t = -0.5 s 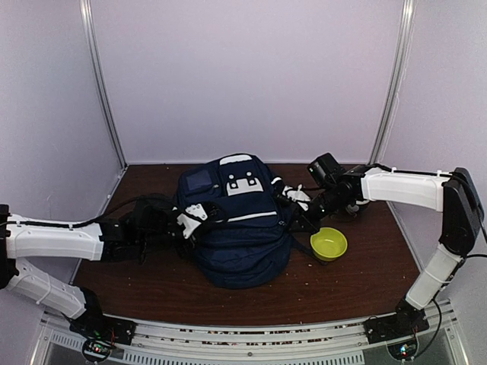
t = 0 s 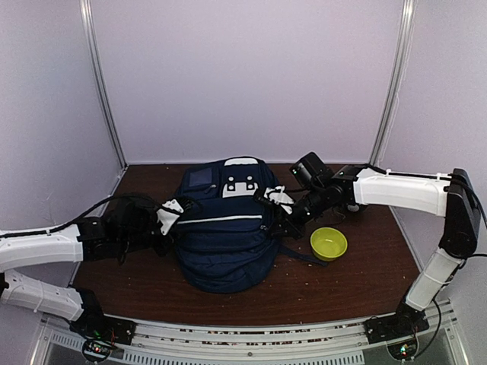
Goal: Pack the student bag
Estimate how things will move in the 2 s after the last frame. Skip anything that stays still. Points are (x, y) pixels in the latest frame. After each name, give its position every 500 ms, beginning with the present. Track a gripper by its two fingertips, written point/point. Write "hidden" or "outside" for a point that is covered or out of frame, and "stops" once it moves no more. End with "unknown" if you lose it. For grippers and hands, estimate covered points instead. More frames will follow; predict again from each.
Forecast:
left gripper: (175, 243)/(172, 248) (216, 232)/(206, 243) (236, 239)/(226, 247) (230, 237)/(224, 244) (218, 216)/(204, 230)
right gripper: (268, 233)/(270, 236) (268, 235)/(270, 238) (270, 230)/(273, 234) (278, 219)/(280, 222) (294, 194)/(296, 197)

